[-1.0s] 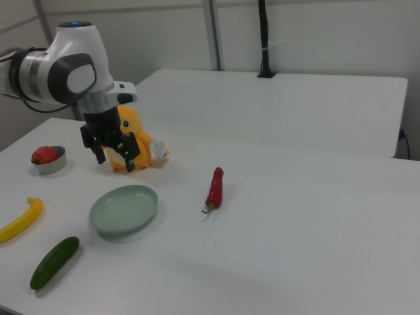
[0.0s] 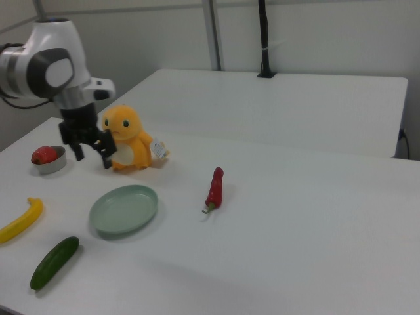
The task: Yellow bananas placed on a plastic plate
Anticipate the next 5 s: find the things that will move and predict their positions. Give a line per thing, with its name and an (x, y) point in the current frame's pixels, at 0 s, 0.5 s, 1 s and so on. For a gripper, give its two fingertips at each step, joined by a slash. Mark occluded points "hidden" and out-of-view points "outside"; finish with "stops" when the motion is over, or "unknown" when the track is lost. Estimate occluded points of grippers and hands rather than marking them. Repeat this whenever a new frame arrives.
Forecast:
yellow banana: (20, 223) (20, 223) (20, 223) (20, 223) (21, 222) (25, 217) (30, 212) (53, 204) (90, 194) (117, 192) (133, 200)
gripper: (106, 167)/(80, 161) (64, 177)/(39, 172) (38, 197)/(15, 190) (31, 215)/(7, 210) (38, 222)/(17, 217) (34, 223)/(26, 221) (35, 219)/(28, 217) (69, 196)/(62, 195) (113, 186)/(108, 184) (126, 188)/(116, 185) (129, 193)/(111, 187)

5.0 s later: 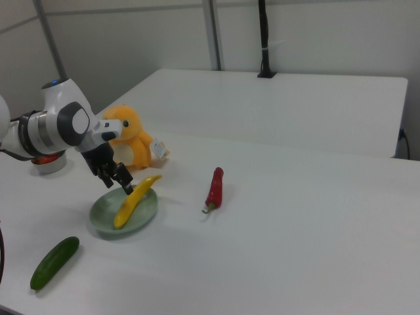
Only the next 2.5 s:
gripper: (129, 193)/(111, 187) (116, 189)/(98, 185) (86, 174)/(64, 168) (89, 169)/(67, 162) (112, 171)/(91, 160) (122, 167)/(100, 156)

